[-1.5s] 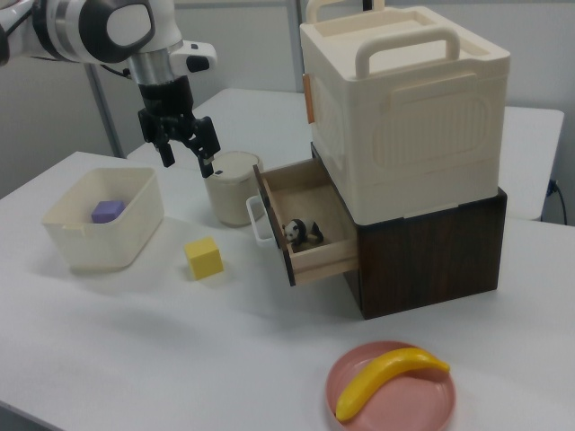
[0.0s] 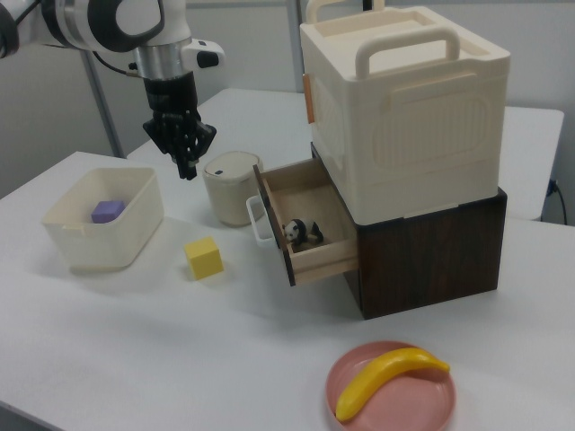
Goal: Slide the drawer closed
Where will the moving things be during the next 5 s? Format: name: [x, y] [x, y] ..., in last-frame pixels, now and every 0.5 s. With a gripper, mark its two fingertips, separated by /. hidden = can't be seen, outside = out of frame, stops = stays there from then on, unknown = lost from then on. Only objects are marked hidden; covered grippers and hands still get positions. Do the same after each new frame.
wooden drawer with white handle: [307, 220] [307, 220] [307, 220] [316, 218] [331, 215] [341, 213] [349, 211] [353, 210] stops
toy panda: [303, 233] [303, 233] [303, 233] [311, 230] [327, 226] [338, 223] [346, 222] [351, 221] stops
gripper: [193, 178]/[186, 177] [184, 200]/[184, 200] [221, 225]/[221, 225] [249, 233]/[249, 233] [271, 225]/[271, 225] [294, 214]/[294, 214] [306, 219]/[306, 218] [311, 210]/[311, 209] [313, 192]/[313, 192] [289, 194]/[288, 193] [288, 217]/[288, 216]

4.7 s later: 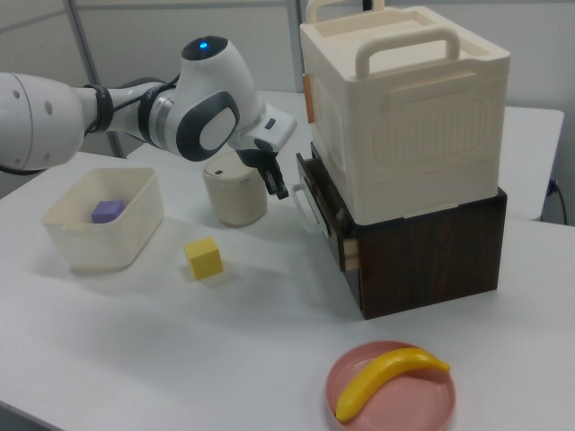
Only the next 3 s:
wooden drawer with white handle: [356, 209] [356, 209] [365, 208] [371, 207] stops
gripper: [284, 196]/[284, 195] [293, 222]/[293, 221] [318, 223]/[318, 223] [314, 221]/[314, 221] [247, 200]/[241, 194] [217, 182]/[180, 180] [228, 168]/[187, 160]

